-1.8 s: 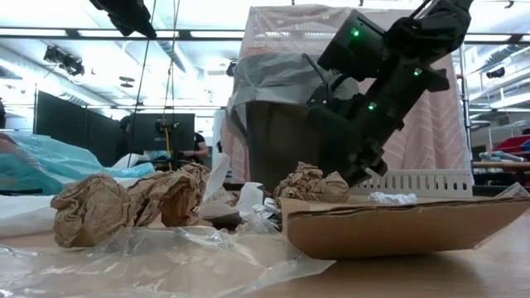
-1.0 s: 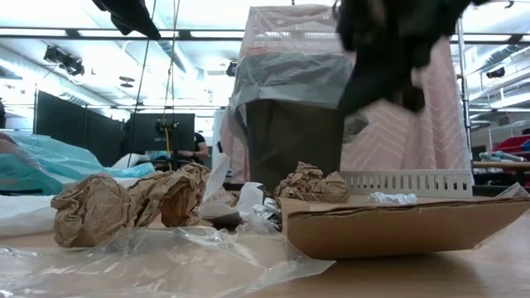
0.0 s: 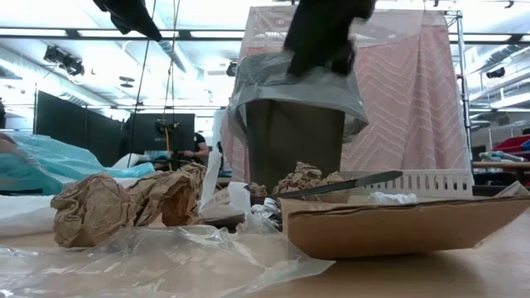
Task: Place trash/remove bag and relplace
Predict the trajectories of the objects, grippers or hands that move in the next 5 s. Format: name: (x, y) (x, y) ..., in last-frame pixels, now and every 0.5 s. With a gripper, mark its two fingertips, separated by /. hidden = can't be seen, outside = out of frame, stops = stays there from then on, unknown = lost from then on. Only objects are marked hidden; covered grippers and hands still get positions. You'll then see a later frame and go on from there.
small brown paper wad: (257, 192) (257, 192) (257, 192) (257, 192) hidden (260, 38) hidden hidden hidden hidden hidden
crumpled brown paper: (312, 186) (312, 186) (312, 186) (315, 187) (320, 188) (320, 188) (320, 188) (320, 188) (326, 188) (352, 189) (366, 189)
crumpled white paper: (393, 200) (393, 200) (393, 200) (393, 200) (393, 200) (393, 200) (393, 200) (393, 200) (394, 200) (403, 201) (414, 202)
black plastic strip: (306, 192) (306, 192) (306, 192) (308, 193) (294, 199) (269, 204) stops
robot's left gripper: (160, 40)/(160, 40) (159, 41)/(159, 41) (158, 42)/(158, 42) (158, 42)/(158, 42) (158, 42)/(158, 42) (163, 38)/(163, 37) (164, 38)/(164, 37) (170, 38)/(170, 37) (173, 46)/(172, 45) stops
robot's right gripper: (287, 56)/(289, 75) (236, 151)/(243, 159) (260, 176)/(265, 182) (249, 188)/(254, 192) (246, 120)/(246, 120) (288, 45)/(288, 45) (306, 70)/(309, 73) outside/(359, 19) (303, 104)/(303, 122) (315, 188)/(319, 195) (331, 120)/(332, 133)

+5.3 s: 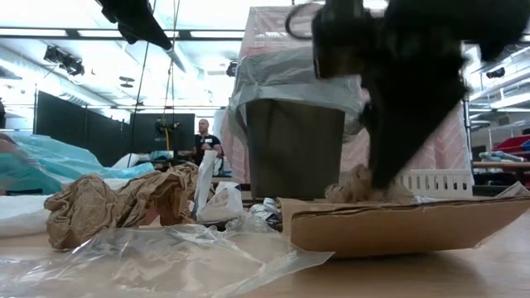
crumpled brown paper: (368, 189) (349, 134) (331, 79) (313, 25) hidden hidden hidden hidden hidden hidden hidden
crumpled white paper: (414, 202) (413, 201) (411, 200) (410, 199) (410, 199) (410, 199) (410, 199) (407, 200) (378, 146) (320, 9) hidden
robot's left gripper: (170, 48)/(170, 47) (171, 48)/(171, 47) (171, 48)/(171, 47) (179, 38)/(179, 37) stops
robot's right gripper: (379, 189)/(373, 193) (373, 198)/(373, 198) (316, 9)/(316, 9) (309, 34)/(312, 36) (303, 33)/(310, 46) (417, 82)/(422, 103) (405, 131)/(417, 149) (404, 203)/(418, 212) (413, 197)/(414, 198) (322, 15)/(322, 15) (296, 57)/(300, 62)

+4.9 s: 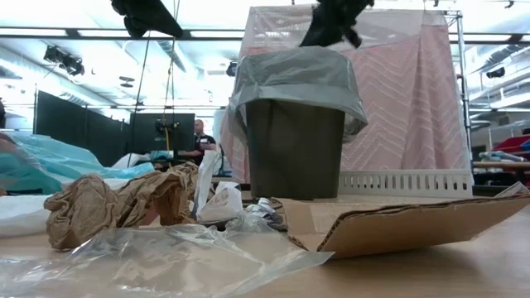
small pale scrap: (335, 202) (335, 202) (335, 202) (335, 202) (332, 167) (329, 114) hidden hidden hidden hidden hidden
black plastic strip: (269, 204) (269, 204) (269, 204) (269, 204) (269, 204) (269, 204) (269, 204) (269, 204) (269, 204) (266, 205) (248, 206)
robot's right gripper: (301, 51)/(303, 53) outside (365, 91)/(366, 101) (342, 197)/(352, 191) (352, 209)/(352, 209) (298, 8)/(298, 8) (297, 46)/(298, 46) (288, 33)/(295, 47) outside/(377, 14) (357, 147)/(373, 179) (383, 222)/(386, 227)

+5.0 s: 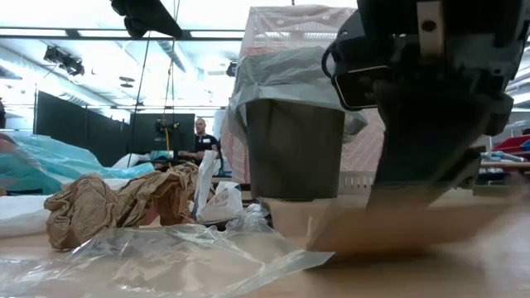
cardboard piece: (386, 226) (342, 167) hidden hidden hidden hidden hidden hidden hidden hidden hidden
black plastic strip: (248, 206) (225, 207) (215, 207) (215, 207) (215, 207) (215, 207) (214, 207) (211, 207) (207, 204) stops
robot's left gripper: (181, 36)/(181, 35) (181, 36)/(181, 35) (182, 36)/(182, 35) (182, 36)/(182, 35) (178, 31)/(178, 30) (140, 106)/(138, 105) (102, 184)/(96, 184) (100, 204)/(99, 204) (140, 162)/(139, 162) (137, 189)/(128, 193) (121, 212)/(119, 212)
robot's right gripper: (383, 222)/(386, 227) (367, 168)/(367, 168) (326, 25)/(326, 25) (320, 42)/(320, 42) (309, 17)/(316, 30) outside outside outside outside outside outside

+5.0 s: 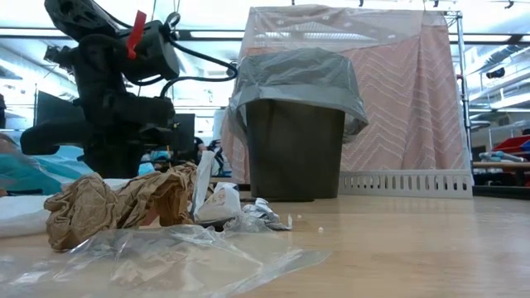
black plastic strip: (207, 204) (190, 163) hidden hidden hidden (277, 51) (277, 60) hidden hidden hidden hidden
black plastic strip: (236, 200) (244, 190) (258, 199) stops
robot's left gripper: (121, 212)/(119, 212) (142, 163)/(142, 163) (204, 28)/(204, 28) outside (283, 22)/(283, 22) (276, 51)/(276, 51) (276, 63)/(277, 62) (281, 60)/(282, 60) outside (200, 89)/(198, 86) (176, 186)/(163, 186)

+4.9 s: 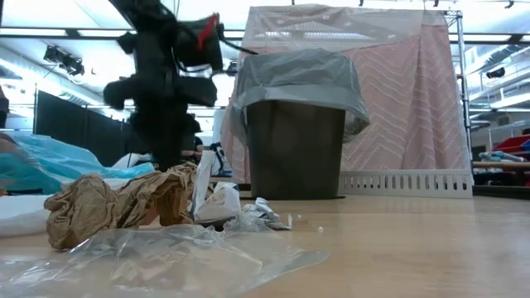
black plastic strip: (258, 199) (258, 199) (265, 163) hidden hidden (311, 46) (308, 66) hidden (377, 141) hidden hidden
robot's left gripper: (173, 175)/(163, 173) (175, 212)/(168, 214) (185, 156)/(185, 156) outside outside (310, 51)/(310, 51) (303, 75)/(304, 75) (306, 57)/(307, 56) (275, 15)/(275, 15) outside outside
robot's right gripper: outside outside outside outside outside outside outside outside outside outside/(438, 9) (434, 40)/(457, 40)

